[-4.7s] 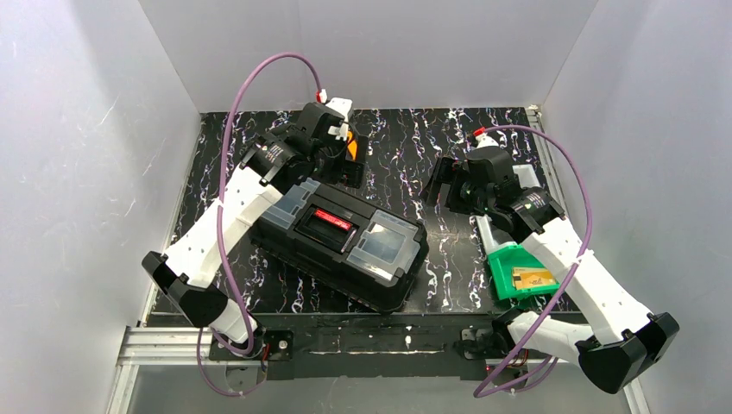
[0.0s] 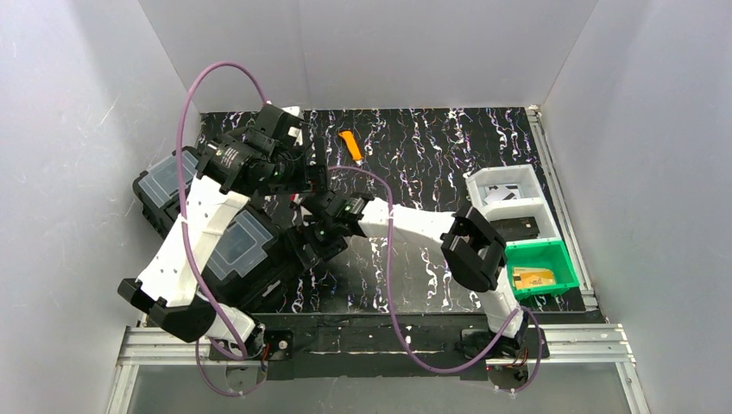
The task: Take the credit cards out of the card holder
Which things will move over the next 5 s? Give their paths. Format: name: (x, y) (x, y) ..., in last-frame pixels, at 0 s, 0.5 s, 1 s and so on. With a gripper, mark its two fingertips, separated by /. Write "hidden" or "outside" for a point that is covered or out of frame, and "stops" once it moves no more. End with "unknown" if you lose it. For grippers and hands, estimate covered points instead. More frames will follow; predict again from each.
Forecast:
black toolbox: (215, 230) (214, 230) (211, 230) (203, 233) (195, 236) (188, 238) (180, 241) (172, 244) stops
robot's left gripper: (288, 188)/(326, 185) (275, 197)/(312, 186) (283, 245)/(317, 235) (236, 255)/(267, 234) (223, 255)/(254, 235) (254, 217)/(289, 207) (276, 197)/(309, 191) (279, 171)/(308, 164) (280, 159)/(292, 154) (285, 165)/(291, 162) (301, 178)/(301, 178)
robot's right gripper: (295, 274)/(320, 260) (324, 276)/(348, 265) (345, 252)/(370, 247) (346, 257)/(371, 252) (353, 251)/(379, 247) (363, 237)/(388, 235) (375, 224)/(401, 225) (382, 221)/(408, 225) stops

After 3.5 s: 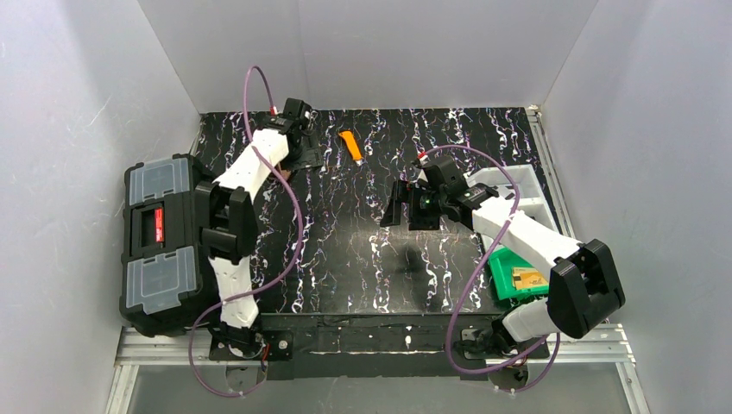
brown card holder: (281, 168) (281, 168) (282, 168) (290, 170) (318, 203) (342, 231) (361, 251) (359, 248) (363, 251) stops
robot's left gripper: (281, 175)/(311, 169) (278, 162)/(293, 157) (284, 165)/(292, 162) (294, 170)/(294, 170) (325, 211)/(325, 211) (352, 233)/(352, 233) (378, 233)/(378, 233) (374, 231)/(374, 231) (364, 232)/(364, 232) (387, 260)/(400, 258) (386, 258)/(414, 256)
robot's right gripper: (381, 222)/(408, 226) (381, 219)/(408, 224) (382, 223)/(409, 228) (381, 223)/(408, 229) (383, 228)/(410, 234) (389, 239)/(415, 246) (397, 238)/(425, 246) (399, 240)/(427, 248) (406, 236)/(435, 244) (421, 243)/(450, 254) (417, 245)/(445, 257)

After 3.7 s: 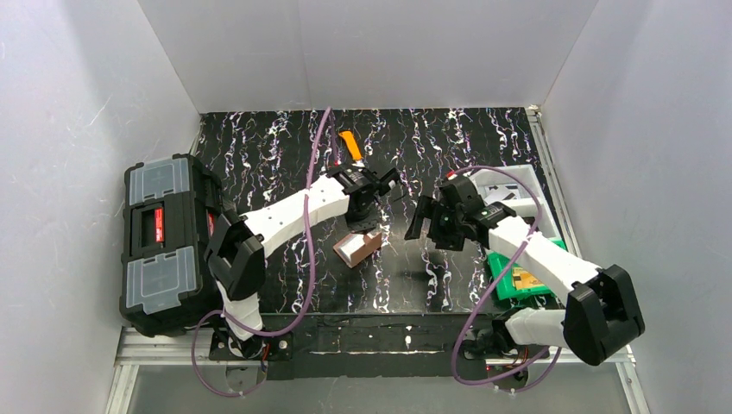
brown card holder: (358, 247) (366, 253) (368, 255) (363, 253) (364, 253) (372, 254) (381, 252) stops
robot's left gripper: (365, 232)/(365, 232) (387, 261)/(400, 258) (386, 257)/(414, 256) (370, 253)/(400, 251) (376, 261)/(405, 253) (396, 260)/(422, 243) (404, 239)/(429, 222) (397, 233)/(423, 220) (381, 221)/(407, 207) (350, 221)/(375, 204) (340, 238)/(366, 223)
robot's right gripper: (406, 235)/(435, 244) (421, 243)/(450, 254) (417, 245)/(445, 256) (398, 241)/(425, 250) (404, 244)/(430, 250) (410, 249)/(436, 255) (404, 259)/(431, 264) (393, 248)/(421, 247) (376, 250)/(401, 242) (371, 259)/(395, 249) (369, 264)/(392, 257)

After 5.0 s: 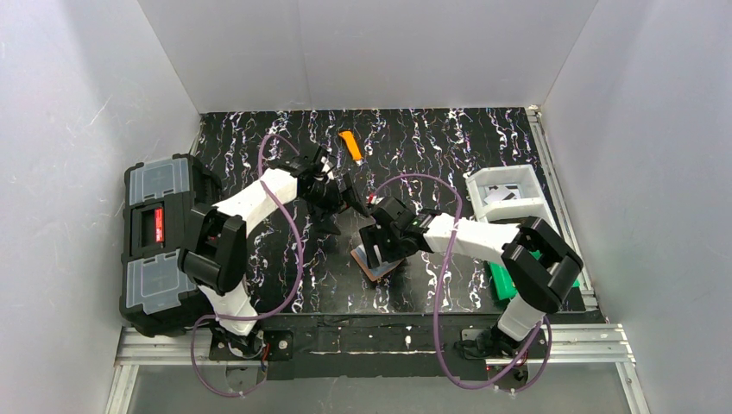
robot's left gripper: (342, 233)/(368, 217) (336, 240)/(362, 226) (334, 238)/(358, 226) (332, 240)/(348, 233) (333, 257)/(343, 252) (335, 255)/(345, 250) (338, 257)/(348, 252) (349, 259)/(356, 257) (364, 258)/(366, 257) stops
robot's right gripper: (368, 264)/(392, 256) (368, 263)/(391, 257) (364, 263)/(383, 260) (366, 263)/(379, 262) (359, 253)/(382, 251) (363, 258)/(382, 256) (357, 264)/(378, 263) (368, 268)/(378, 269) (368, 267)/(379, 268) (379, 262)/(387, 263) (393, 261)/(400, 262)

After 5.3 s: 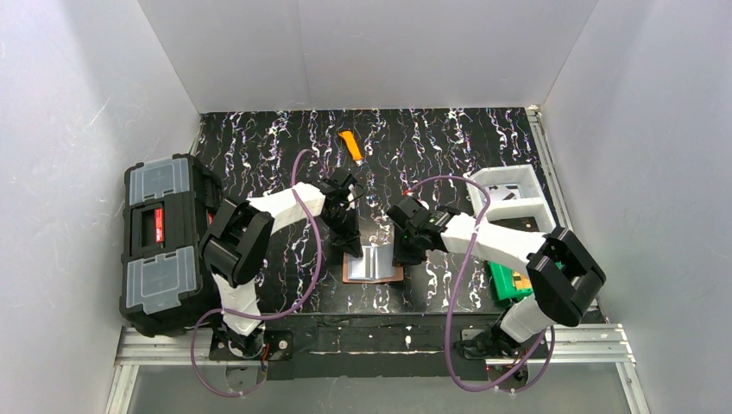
robot's left gripper: (360, 256)/(362, 255) (379, 248)/(382, 247) (386, 254)/(389, 253) (383, 248)/(387, 247) (358, 243)/(363, 242) (356, 254)/(357, 254) (359, 259)/(359, 259) (351, 260)/(353, 259) stops
robot's right gripper: (393, 262)/(401, 262) (395, 266)/(398, 266) (389, 254)/(395, 254) (378, 261)/(384, 263) (371, 260)/(377, 262) (369, 260)/(374, 262) (368, 261)/(371, 263) (370, 259)/(373, 260) (369, 260)/(371, 261) (370, 261)/(371, 261) (376, 258)/(376, 258)

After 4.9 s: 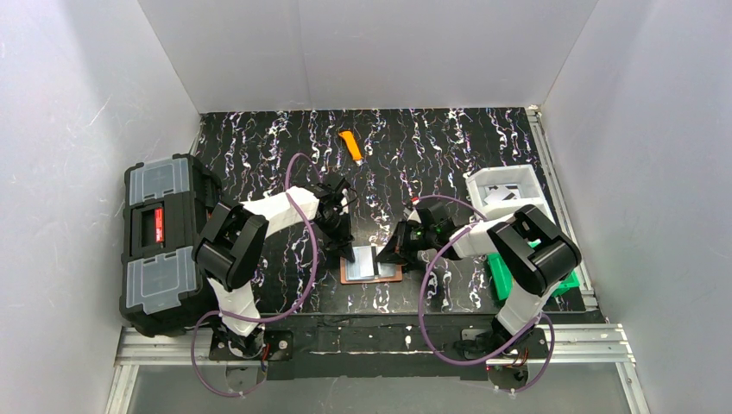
silver credit card: (366, 262) (367, 262) (370, 261) (387, 258) (401, 249) (419, 250) (424, 243) (426, 231) (449, 231) (478, 218) (491, 200)
robot's left gripper: (352, 260)/(352, 260) (353, 261)/(353, 261) (353, 260)/(353, 260) (352, 260)/(352, 260) (348, 255)/(348, 255) (350, 242)/(353, 242) (347, 232)/(349, 232) (343, 227)/(346, 227) (344, 230)/(347, 229) (339, 231)/(343, 231) (340, 224)/(343, 224)
robot's right gripper: (376, 258)/(377, 259) (372, 258)/(374, 261) (375, 257)/(375, 257) (394, 256)/(394, 256) (406, 243)/(406, 243) (430, 246)/(430, 246) (426, 225)/(426, 225) (427, 221)/(427, 221) (462, 224)/(462, 224) (493, 216)/(493, 216) (506, 188)/(506, 188)

